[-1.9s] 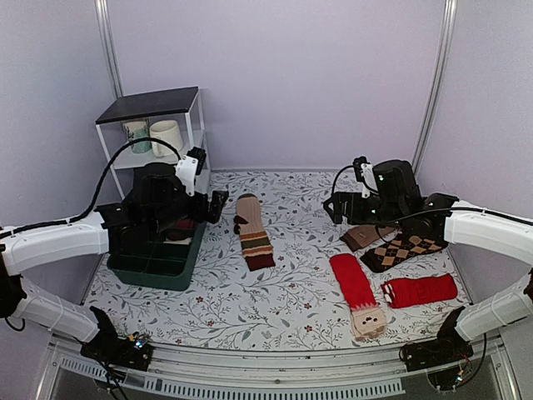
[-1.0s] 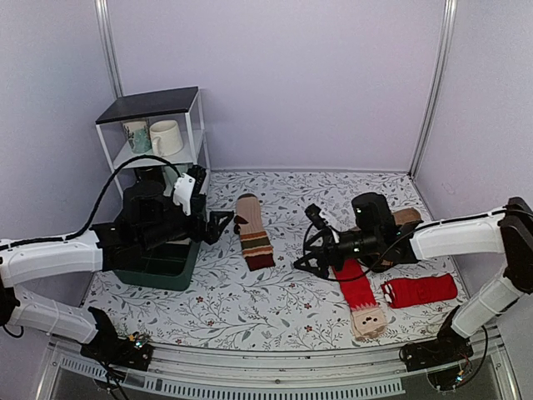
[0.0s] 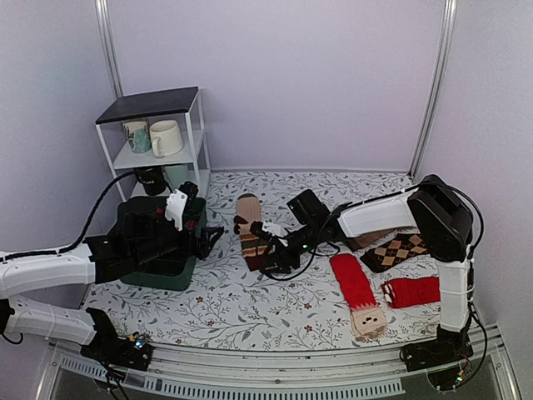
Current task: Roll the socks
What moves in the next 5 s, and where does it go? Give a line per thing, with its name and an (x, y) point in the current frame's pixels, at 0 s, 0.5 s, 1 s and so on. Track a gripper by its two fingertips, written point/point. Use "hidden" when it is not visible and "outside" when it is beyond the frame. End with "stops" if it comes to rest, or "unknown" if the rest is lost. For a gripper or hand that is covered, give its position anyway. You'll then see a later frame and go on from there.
beige striped sock: (252, 233) (252, 233) (252, 236) (261, 251) (268, 262) stops
robot's left gripper: (195, 213)/(223, 230) (192, 213)/(220, 230) (188, 212)/(216, 228) (200, 235)/(220, 252) (229, 274)/(241, 303) (245, 289)/(254, 321) (263, 293)/(267, 322) (268, 298)/(272, 322) (267, 294)/(271, 308) (269, 306)/(269, 306) (269, 308)/(269, 309)
robot's right gripper: (262, 270)/(264, 257) (264, 269)/(267, 257) (264, 270)/(266, 266) (270, 286)/(271, 285) (280, 299)/(281, 299) (280, 298)/(281, 298) (280, 298)/(282, 298) (280, 299)/(281, 299) (282, 301)/(283, 301) (279, 298)/(283, 299) (278, 296)/(280, 285)

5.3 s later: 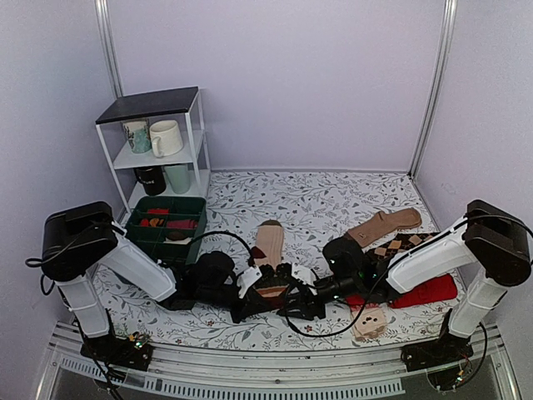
robot's left gripper: (269, 308)/(269, 309) (269, 309)/(270, 310) (267, 305)/(270, 310) (246, 296)/(251, 308) (257, 297)/(262, 314) (267, 291)/(272, 308) (269, 295)/(274, 311) (263, 293)/(268, 309) (268, 297)/(273, 313) (271, 298)/(274, 308) (266, 297)/(270, 310)

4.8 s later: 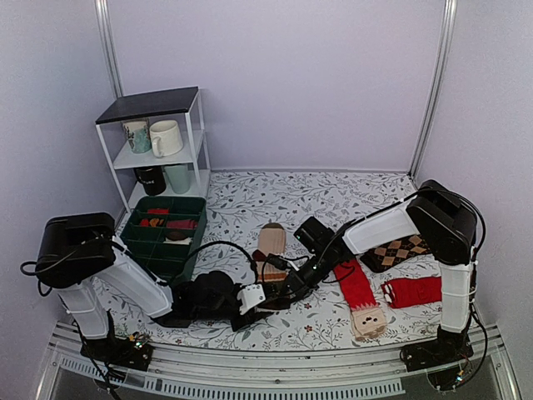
robot's left gripper: (266, 297)/(271, 312) (265, 295)/(270, 310) (267, 297)/(272, 311) (270, 304)/(270, 305) (260, 309)/(261, 310) (261, 308)/(262, 309) (262, 308)/(262, 308) (262, 308)/(262, 308) (243, 295)/(249, 306) (249, 289)/(256, 309) (262, 288)/(268, 311)
robot's right gripper: (280, 306)/(280, 306) (280, 306)/(280, 306) (280, 307)/(280, 307) (278, 307)/(281, 307) (285, 302)/(289, 298) (277, 310)/(280, 294) (273, 314)/(275, 298) (271, 313)/(272, 305) (271, 309)/(271, 307) (274, 307)/(276, 307) (277, 310)/(278, 310)

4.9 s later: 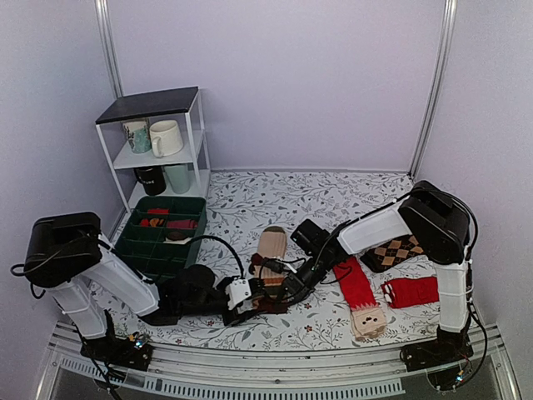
robot's left gripper: (260, 288)/(266, 310) (265, 298)/(268, 320) (269, 309)/(269, 311) stops
robot's right gripper: (277, 310)/(278, 309) (278, 311)/(279, 310) (278, 311)/(279, 311) (276, 305)/(280, 304) (284, 314)/(284, 300) (273, 320)/(274, 305) (272, 315)/(274, 302) (273, 316)/(277, 300) (286, 315)/(289, 296) (275, 321)/(277, 304) (274, 317)/(277, 303)

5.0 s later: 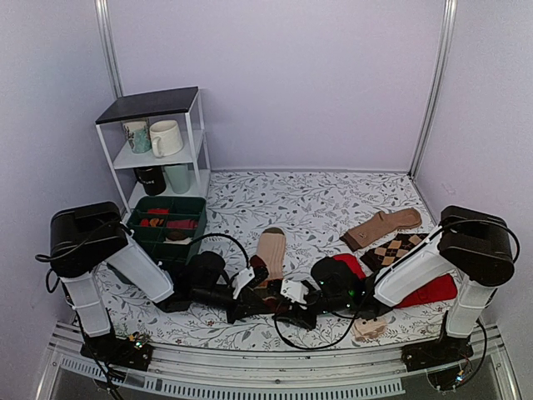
robot's left gripper: (267, 308)/(267, 308) (258, 304)/(261, 311) (253, 303)/(256, 317) (249, 285)/(258, 322) (262, 296)/(266, 324) (269, 304)/(271, 332) (271, 305)/(273, 326) (272, 314)/(272, 315) stops
robot's right gripper: (274, 317)/(277, 303) (272, 309)/(273, 308) (268, 304)/(269, 304) (275, 309)/(275, 309) (278, 312)/(278, 311) (278, 312)/(279, 311) (279, 312)/(279, 312) (281, 312)/(282, 312) (286, 295)/(288, 286) (279, 322)/(280, 309) (279, 317)/(281, 308)

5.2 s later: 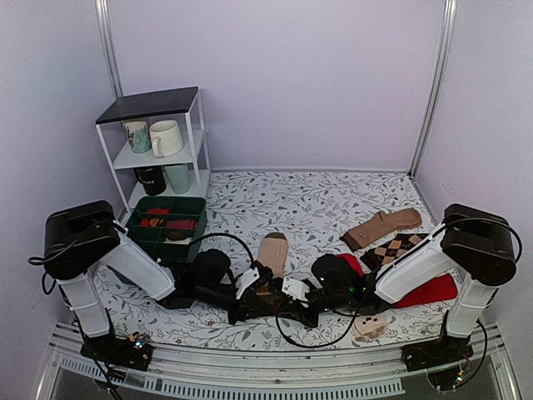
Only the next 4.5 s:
robot's left gripper: (269, 313)/(269, 314) (251, 295)/(256, 305) (240, 304)/(245, 325) (257, 298)/(262, 324) (266, 301)/(269, 325) (272, 308)/(273, 317) (271, 312)/(271, 314) (265, 313)/(266, 314) stops
robot's right gripper: (277, 313)/(278, 307) (264, 313)/(264, 312) (276, 308)/(276, 308) (279, 311)/(279, 311) (281, 313)/(282, 312) (283, 314)/(283, 314) (281, 310)/(284, 309) (275, 309)/(276, 298) (275, 322)/(276, 309) (272, 313)/(273, 308)

